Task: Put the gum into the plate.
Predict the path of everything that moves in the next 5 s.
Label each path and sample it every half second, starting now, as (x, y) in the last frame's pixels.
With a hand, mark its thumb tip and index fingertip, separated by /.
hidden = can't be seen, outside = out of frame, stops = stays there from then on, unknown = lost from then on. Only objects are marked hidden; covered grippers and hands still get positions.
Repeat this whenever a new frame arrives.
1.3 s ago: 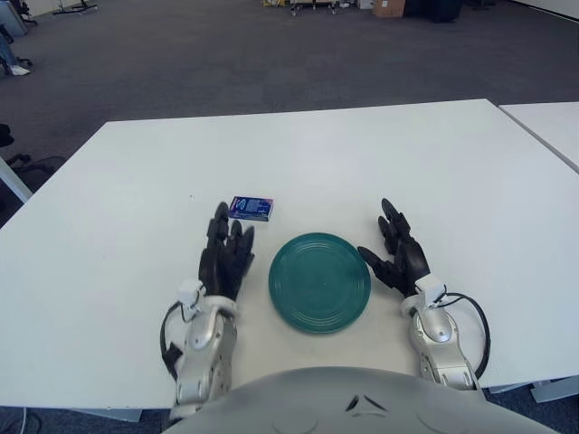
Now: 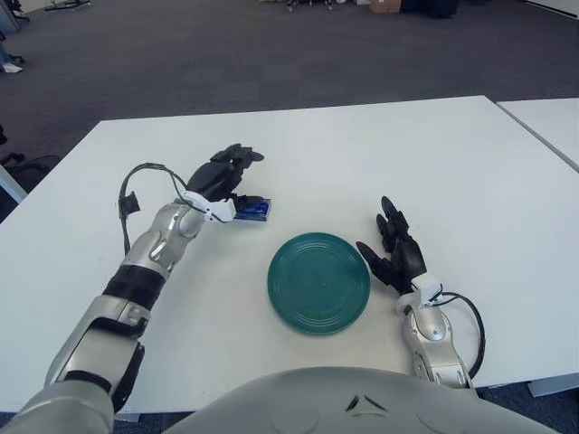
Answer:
blue and pink gum pack: (251, 209) (251, 209) (251, 209) (253, 209) (250, 205) (248, 204) (243, 205) (228, 193) (228, 189) (255, 203) (282, 217)
left robot hand: (261, 199)/(262, 157) (262, 222)/(267, 185) (265, 230)/(271, 194) (267, 229)/(272, 196) (260, 220)/(270, 195) (256, 219)/(270, 197) (250, 222)/(267, 201) (241, 206)/(258, 190) (247, 200)/(265, 188) (275, 215)/(295, 205) (302, 231)/(326, 223)
right robot hand: (357, 242)/(384, 197) (357, 245)/(384, 200) (360, 243)/(386, 199) (361, 242)/(385, 198) (362, 240)/(382, 197) (368, 235)/(383, 195) (373, 230)/(385, 193) stops

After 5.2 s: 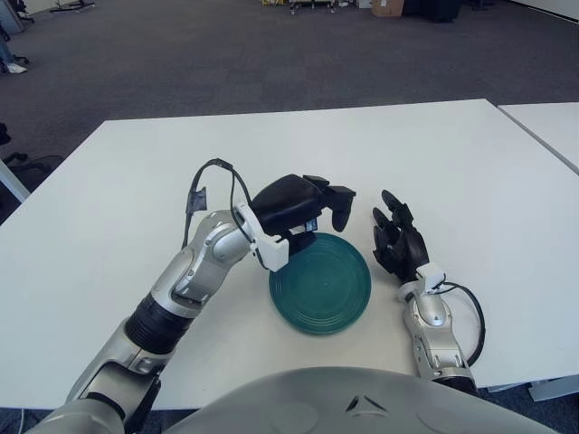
blue and pink gum pack: (293, 222) (321, 249) (318, 260) (329, 281) (322, 288) (314, 288) stops
left robot hand: (313, 237)/(338, 230) (340, 267)/(368, 266) (335, 278)/(362, 276) (344, 297)/(372, 268) (341, 307)/(374, 253) (344, 294)/(373, 219) (311, 231)/(294, 178) (252, 225)/(237, 198) (248, 239)/(236, 216) (246, 246)/(236, 225) (247, 248)/(237, 228)
right robot hand: (375, 227)/(384, 191) (374, 228)/(380, 193) (370, 221)/(383, 189) (375, 224)/(384, 192) (374, 231)/(378, 196) (374, 234)/(379, 196) (384, 230)/(387, 195) (383, 230)/(385, 195) (383, 233)/(383, 197) (383, 236)/(379, 200) (383, 237)/(378, 203)

